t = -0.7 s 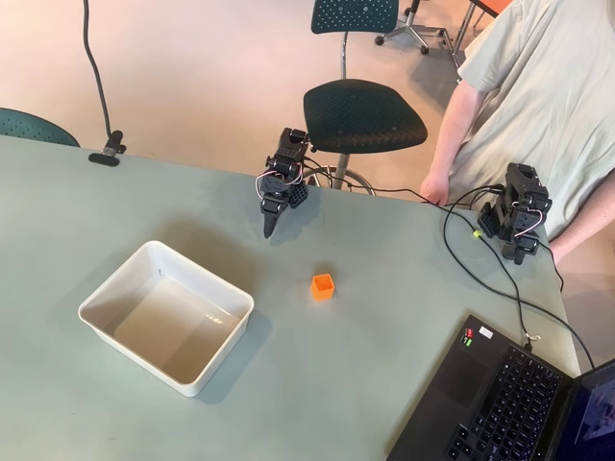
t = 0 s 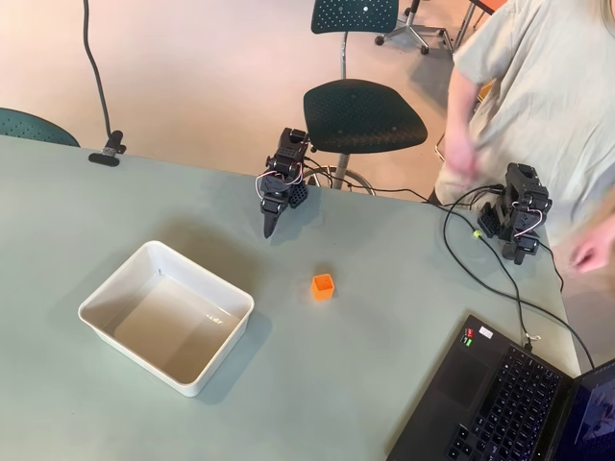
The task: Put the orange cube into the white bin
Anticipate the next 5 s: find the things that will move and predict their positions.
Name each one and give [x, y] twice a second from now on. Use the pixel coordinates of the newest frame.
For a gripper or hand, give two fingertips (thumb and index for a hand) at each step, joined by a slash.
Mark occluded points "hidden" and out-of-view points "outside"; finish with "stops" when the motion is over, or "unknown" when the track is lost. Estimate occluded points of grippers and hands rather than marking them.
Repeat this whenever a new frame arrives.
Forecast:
black robot gripper: [266, 238]/[268, 235] [266, 238]/[268, 235] [267, 238]/[269, 235] [272, 237]/[273, 233] [282, 240]/[281, 234] [310, 259]/[305, 249] [326, 274]/[315, 258] [328, 286]/[316, 266] [326, 298]/[318, 277] [327, 304]/[320, 281] [328, 303]/[322, 283]
human hand on the left: [477, 174]/[468, 185] [507, 221]/[511, 236] [534, 253]/[544, 270] [556, 260]/[565, 277] [577, 269]/[585, 286] [596, 284]/[605, 300] [607, 294]/[613, 309] [608, 304]/[613, 319] [605, 317]/[613, 329] [603, 319]/[612, 333] [601, 320]/[610, 334]
human hand on the right: [572, 261]/[578, 270] [545, 259]/[541, 271] [533, 254]/[526, 269] [544, 246]/[543, 261] [554, 242]/[557, 258] [557, 255]/[562, 268] [558, 263]/[564, 276] [558, 271]/[559, 281] [556, 279]/[552, 286] stops

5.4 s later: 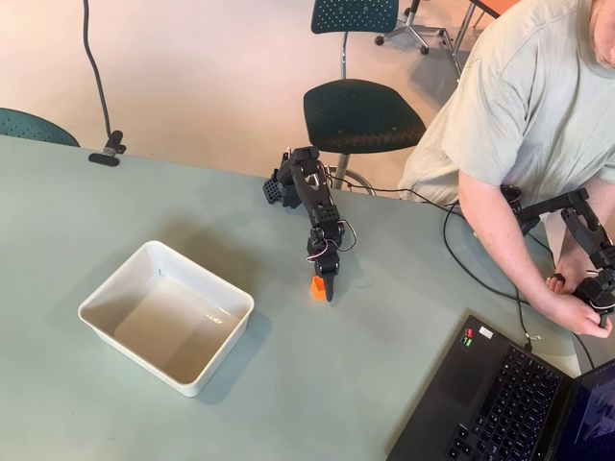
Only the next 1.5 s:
black robot gripper: [330, 302]/[324, 283] [326, 299]/[322, 285] [323, 297]/[321, 286] [318, 297]/[316, 287]
human hand on the left: [600, 320]/[608, 334] [596, 319]/[603, 334] [592, 318]/[599, 333] [589, 319]/[595, 334]

